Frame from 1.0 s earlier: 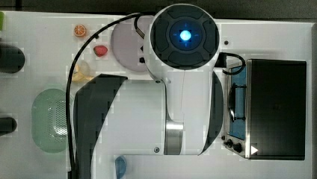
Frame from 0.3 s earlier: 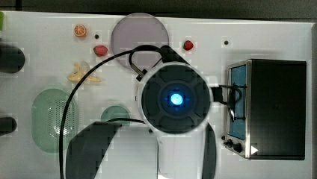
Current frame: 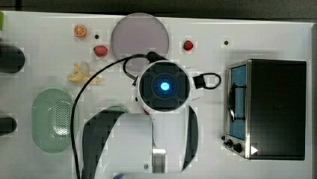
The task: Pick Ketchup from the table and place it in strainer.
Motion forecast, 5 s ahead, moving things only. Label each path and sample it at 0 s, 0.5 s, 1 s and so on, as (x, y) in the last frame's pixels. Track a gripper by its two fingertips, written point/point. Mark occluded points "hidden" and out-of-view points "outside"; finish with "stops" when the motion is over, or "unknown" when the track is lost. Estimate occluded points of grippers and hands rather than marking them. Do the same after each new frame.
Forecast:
red ketchup bottle: (147, 100) hidden hidden (147, 100) (148, 98) (148, 96) (141, 95) (116, 97) (95, 103) (75, 109) (59, 113)
gripper: (173, 102)/(147, 88) (164, 98)/(140, 97) (161, 99)/(139, 103) (158, 104)/(139, 108) (155, 104)/(142, 107) (157, 98)/(143, 101) (155, 98)/(137, 102) (116, 105)/(98, 108) (73, 116)/(56, 117) (57, 118)/(40, 117) (67, 121)/(45, 118)

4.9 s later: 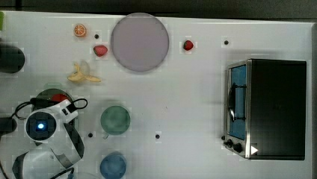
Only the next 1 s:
gripper: (65, 122)/(45, 119) (67, 116)/(42, 112) (98, 100)/(72, 91)

